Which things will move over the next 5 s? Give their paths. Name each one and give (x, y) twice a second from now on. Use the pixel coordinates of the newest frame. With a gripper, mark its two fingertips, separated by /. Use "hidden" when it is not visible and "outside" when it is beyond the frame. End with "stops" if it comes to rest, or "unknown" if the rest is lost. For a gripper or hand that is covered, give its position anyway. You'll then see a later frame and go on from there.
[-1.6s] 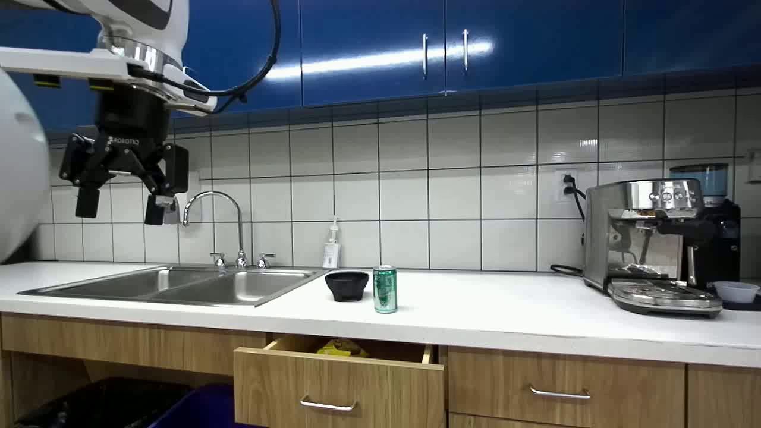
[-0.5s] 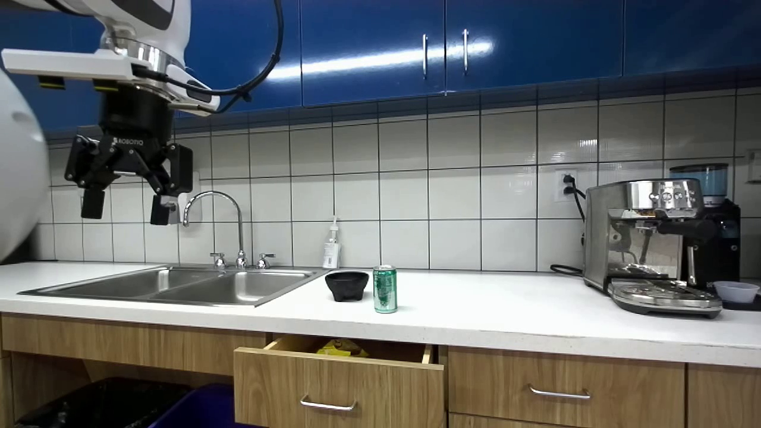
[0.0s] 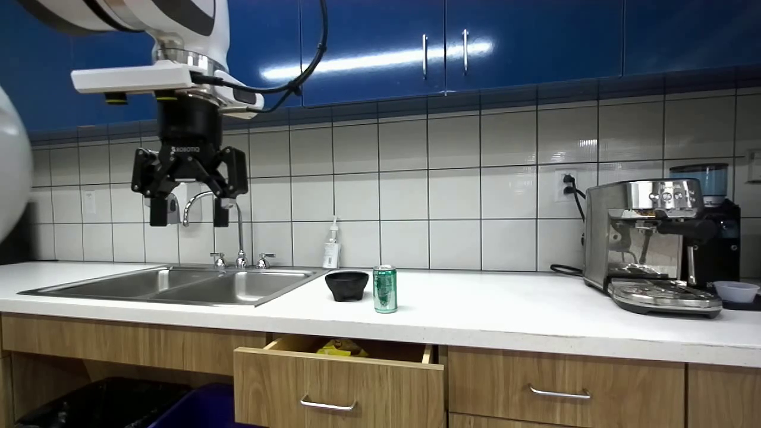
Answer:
gripper: (223, 227)/(162, 226) (278, 241)/(222, 240) (318, 266)/(265, 264) (350, 290)/(299, 289) (360, 297)/(311, 296) (361, 297)/(311, 296) (361, 299)/(312, 299) (375, 310)/(328, 309) (384, 320)/(339, 316) (384, 331)/(341, 330) (383, 338)/(340, 337)

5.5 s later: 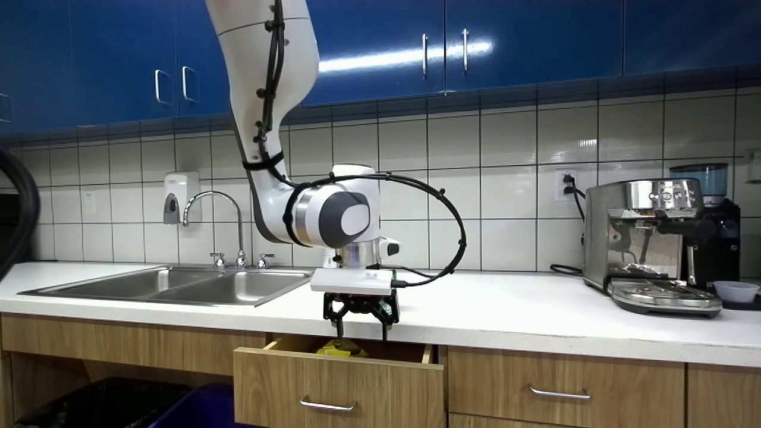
wooden drawer: (340, 383) (340, 383) (340, 383) (340, 383) (340, 383) (340, 383) (339, 384) (336, 385) (333, 388) (328, 390) (323, 392)
yellow snack bag: (341, 354) (341, 354) (341, 354) (341, 354) (341, 354) (341, 354) (340, 356) (338, 360) (334, 364) (329, 369) (324, 375)
gripper: (383, 340)/(342, 339) (385, 347)/(344, 347) (387, 354)/(347, 355) (387, 357)/(347, 357) (386, 361)/(345, 361) (383, 367)/(342, 365) (382, 368)/(340, 365) (379, 371)/(336, 368) (373, 377)/(329, 374) (364, 387)/(318, 383) (353, 396)/(305, 392)

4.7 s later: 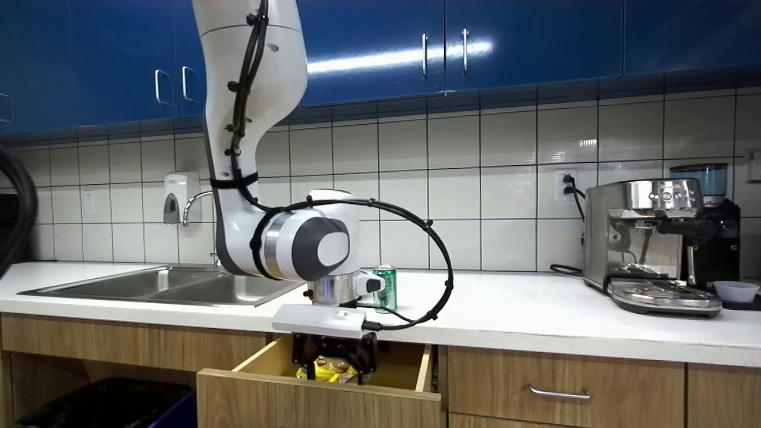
yellow snack bag: (327, 372) (321, 378) (316, 384) stops
gripper: (359, 391)/(312, 387) (345, 400)/(297, 395) (324, 407)/(273, 401) (320, 410)/(268, 404) (320, 409)/(267, 403) (320, 409)/(267, 403) (320, 409)/(268, 403) (329, 386)/(281, 381) (354, 350)/(308, 348) (370, 317)/(328, 317) (383, 288)/(342, 290)

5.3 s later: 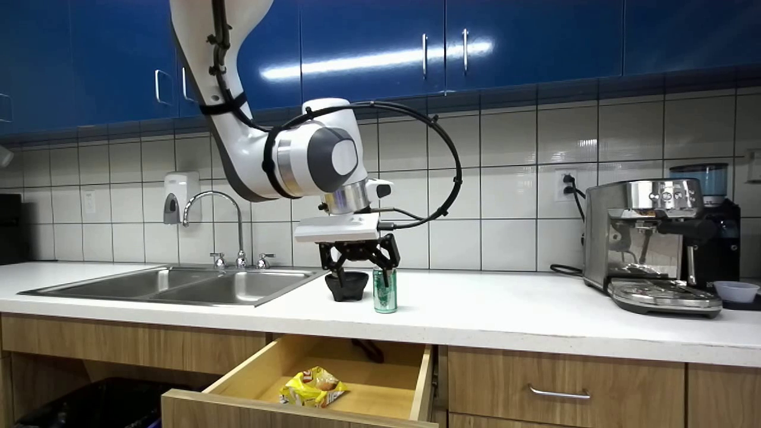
gripper: (386, 285)/(345, 287) (386, 287)/(344, 289) (401, 274)/(361, 276) (407, 268)/(370, 268) (409, 265)/(373, 264) (406, 262)/(372, 262) (404, 265)/(370, 265) (404, 271)/(370, 270) (405, 276)/(370, 276) stops

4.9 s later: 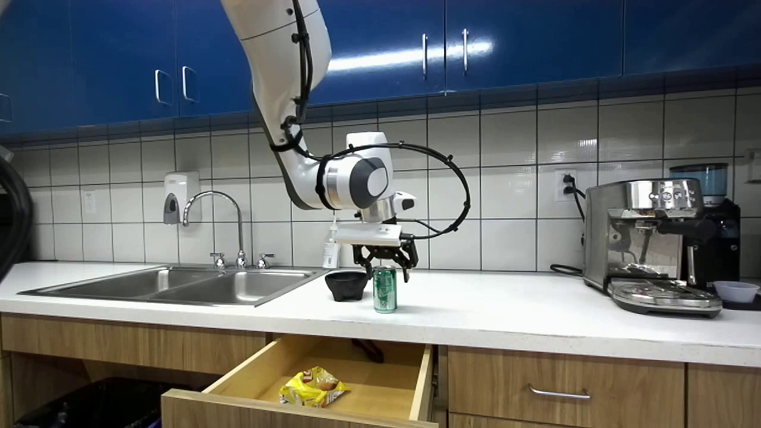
green soda can: (385, 289) (385, 289) (385, 289) (385, 289) (388, 289) (388, 287) (389, 283) (385, 281) (378, 284) (372, 296) (368, 316)
gripper: (406, 281)/(371, 280) (405, 282)/(371, 281) (405, 282)/(371, 281) (404, 283)/(373, 282) (400, 285)/(377, 284) (400, 285)/(377, 285) (402, 279)/(378, 279) (399, 275)/(375, 275) (393, 279)/(367, 279) (387, 289)/(360, 290) (384, 308)/(355, 308)

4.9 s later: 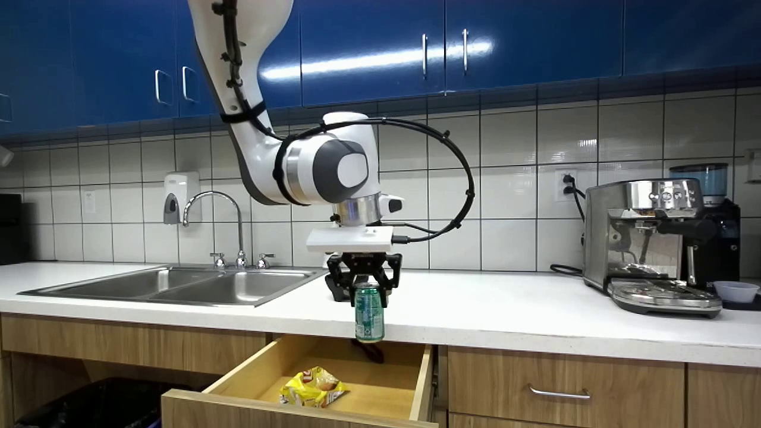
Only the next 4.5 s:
green soda can: (369, 314) (368, 328) (366, 343) (365, 358) (366, 368) (367, 378) (368, 383) stops
gripper: (384, 306)/(356, 306) (383, 318)/(353, 318) (383, 334)/(353, 333) (382, 352)/(353, 351) (384, 364)/(355, 364) (382, 371)/(353, 370) (382, 379)/(354, 377) (389, 373)/(348, 370) (388, 359)/(347, 357) (386, 346)/(345, 345)

